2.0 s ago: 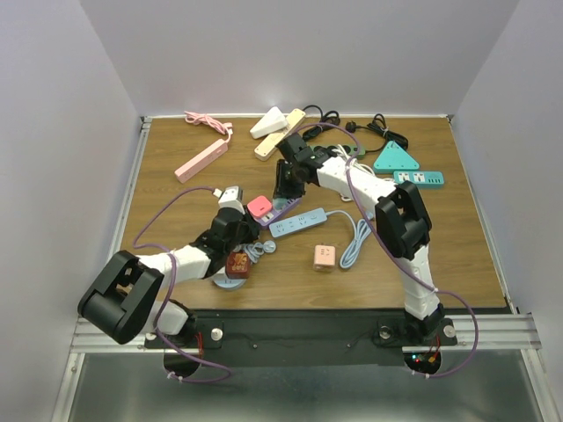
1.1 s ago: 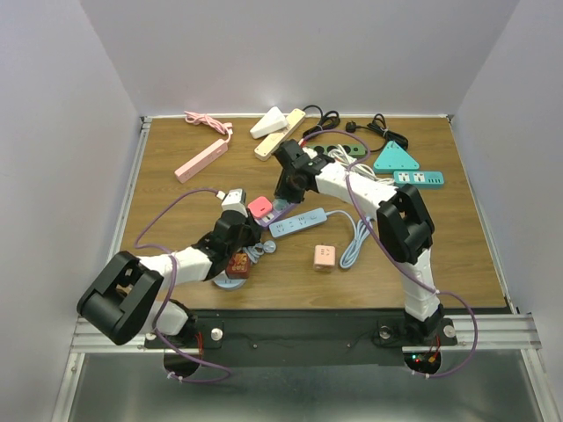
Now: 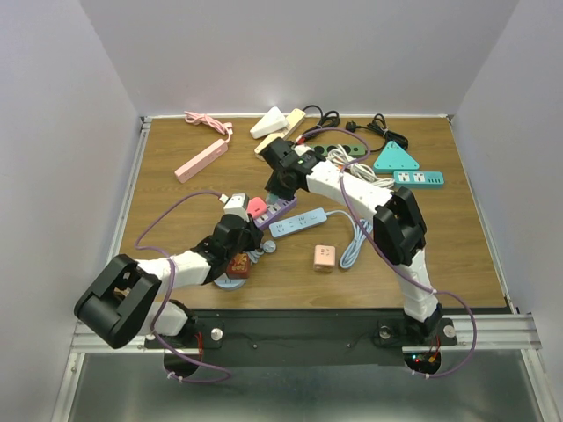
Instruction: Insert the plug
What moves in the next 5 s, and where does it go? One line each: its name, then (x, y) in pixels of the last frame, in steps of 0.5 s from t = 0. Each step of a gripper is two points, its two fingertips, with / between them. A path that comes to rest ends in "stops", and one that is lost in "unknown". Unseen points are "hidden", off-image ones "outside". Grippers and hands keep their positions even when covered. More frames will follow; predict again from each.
small teal plug: (273, 198) (274, 203) (271, 206) (270, 207) (270, 206) (271, 206) (270, 204) (269, 202) (268, 200) (275, 205) (284, 200)
robot's left gripper: (260, 233)/(262, 233) (261, 232)/(262, 232) (261, 232)/(262, 232) (261, 233)/(263, 233) (262, 233)/(263, 233) (262, 233)/(263, 233) (262, 233)/(263, 233) (262, 233)/(263, 233) (265, 232)/(265, 232) (254, 220)/(272, 222) (263, 213)/(283, 219)
robot's right gripper: (271, 191)/(279, 195) (272, 197)/(280, 202) (271, 199)/(278, 203) (271, 200)/(279, 205) (273, 198)/(280, 204) (274, 197)/(281, 203) (275, 195)/(282, 201) (273, 195)/(280, 201) (270, 193)/(277, 198) (277, 196)/(284, 201) (285, 192)/(294, 196)

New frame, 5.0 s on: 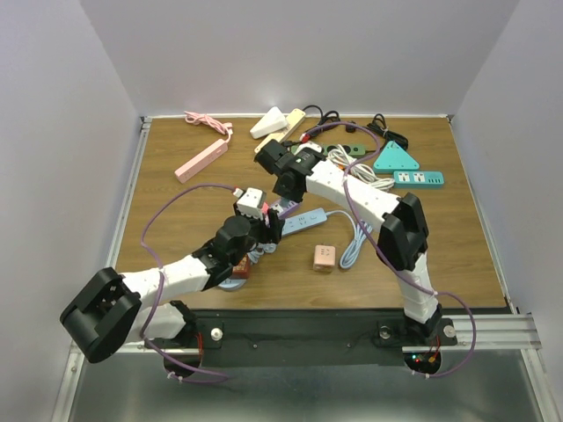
small teal plug: (284, 200) hidden hidden (300, 199) (306, 196) (305, 200) hidden hidden hidden (304, 217) hidden
robot's left gripper: (263, 213)/(283, 219) (274, 198)/(295, 204) (281, 197)/(294, 201) (291, 203)/(300, 209) (295, 210)/(300, 213) (294, 209)/(310, 219) (299, 212)/(299, 212) (311, 212)/(311, 212) (300, 207)/(321, 224) (282, 212)/(305, 226) (288, 214)/(306, 226)
robot's right gripper: (285, 192)/(294, 196) (281, 195)/(290, 198) (282, 195)/(291, 199) (299, 191)/(308, 195) (297, 198)/(306, 201) (294, 200)/(302, 203) (296, 200)/(304, 204) (296, 210)/(304, 214) (292, 209)/(300, 212) (294, 215)/(302, 219) (290, 219)/(298, 223)

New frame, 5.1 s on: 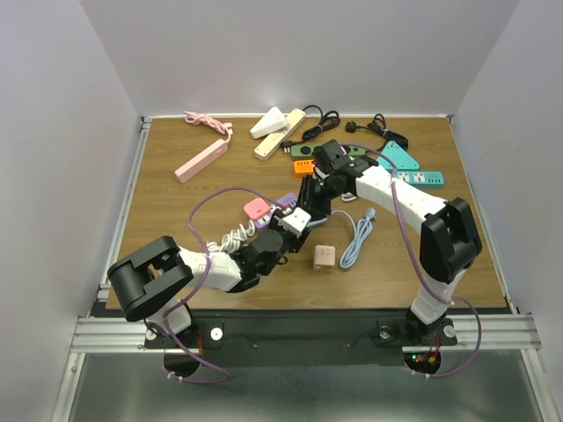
small teal plug: hidden hidden (301, 229) (302, 238) (306, 244) (309, 246) (310, 247) (309, 243) (306, 222) (296, 187) hidden
robot's left gripper: (290, 215)/(305, 225) (296, 221)/(304, 228) (293, 229)/(302, 234) (294, 242)/(303, 248) (300, 250)/(306, 257) (305, 251)/(311, 257) (306, 248)/(312, 255) (306, 245)/(312, 252) (281, 228)/(302, 239) (236, 224)/(261, 218) (231, 225)/(255, 217)
robot's right gripper: (290, 220)/(298, 224) (294, 221)/(304, 226) (294, 224)/(304, 227) (296, 227)/(320, 232) (310, 207)/(333, 208) (304, 231)/(323, 229) (298, 246)/(317, 243) (300, 243)/(310, 242) (300, 214)/(312, 213) (285, 191)/(296, 187) (278, 203)/(288, 197)

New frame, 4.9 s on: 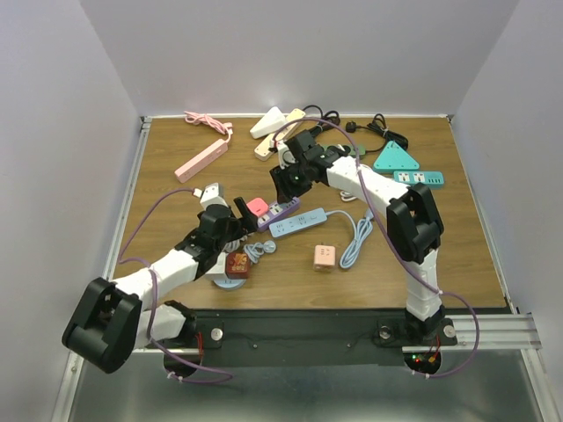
robot's left gripper: (231, 225)/(255, 217) (231, 224)/(256, 217) (232, 224)/(256, 217) (232, 224)/(256, 217) (233, 223)/(257, 217) (238, 221)/(257, 218) (238, 221)/(257, 218) (238, 218)/(257, 216) (236, 219)/(257, 216) (234, 217)/(255, 214) (237, 213)/(258, 212)
robot's right gripper: (278, 202)/(288, 196) (273, 204)/(282, 197) (268, 206)/(277, 198) (266, 205)/(276, 198) (262, 201)/(273, 195) (258, 201)/(268, 194) (258, 203)/(268, 196) (256, 204)/(266, 197) (256, 203)/(266, 196) (256, 211)/(276, 202) (272, 210)/(298, 199)

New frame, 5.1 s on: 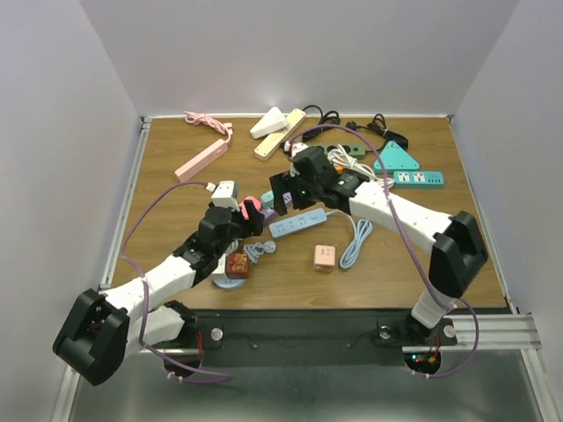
robot's left gripper: (241, 215)/(263, 215) (308, 234)/(332, 240) (313, 252)/(338, 259) (316, 244)/(333, 247) (324, 212)/(341, 207) (320, 221)/(337, 214) (319, 221)/(337, 211) (317, 219)/(334, 209) (315, 216)/(334, 205) (313, 208)/(336, 198) (306, 198)/(331, 190)
robot's right gripper: (276, 206)/(302, 196) (337, 200)/(366, 203) (343, 205)/(372, 208) (350, 203)/(379, 202) (318, 225)/(346, 212) (311, 224)/(341, 208) (312, 227)/(338, 212) (316, 225)/(337, 214) (315, 223)/(337, 212) (313, 223)/(335, 214) (307, 228)/(328, 220)

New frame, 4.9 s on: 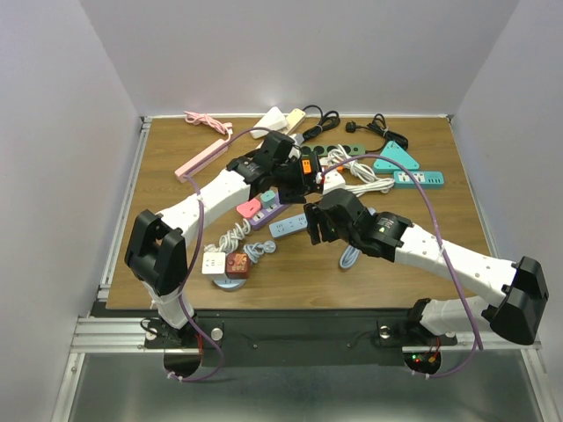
peach cube adapter: hidden hidden hidden (343, 228) (347, 222) (347, 208) hidden hidden (343, 219) (340, 220) (340, 227)
light blue power strip: (298, 222) (298, 222) (298, 222) (298, 222) (302, 223) (313, 234) (327, 237) (334, 238) stops
robot's left gripper: (306, 201)/(331, 193) (295, 184)/(320, 178) (286, 202)/(311, 202) (290, 204)/(315, 207) (290, 215)/(314, 219) (308, 239)/(331, 244) (331, 253)/(353, 260) (311, 250)/(334, 254) (295, 225)/(318, 228) (297, 229)/(319, 232) (299, 231)/(319, 234)
robot's right gripper: (308, 227)/(329, 219) (313, 227)/(334, 223) (333, 230)/(353, 229) (333, 231)/(353, 231) (337, 224)/(357, 226) (336, 206)/(356, 209) (340, 200)/(359, 203) (342, 198)/(361, 204) (336, 215)/(355, 220) (329, 220)/(347, 225) (327, 224)/(345, 229)

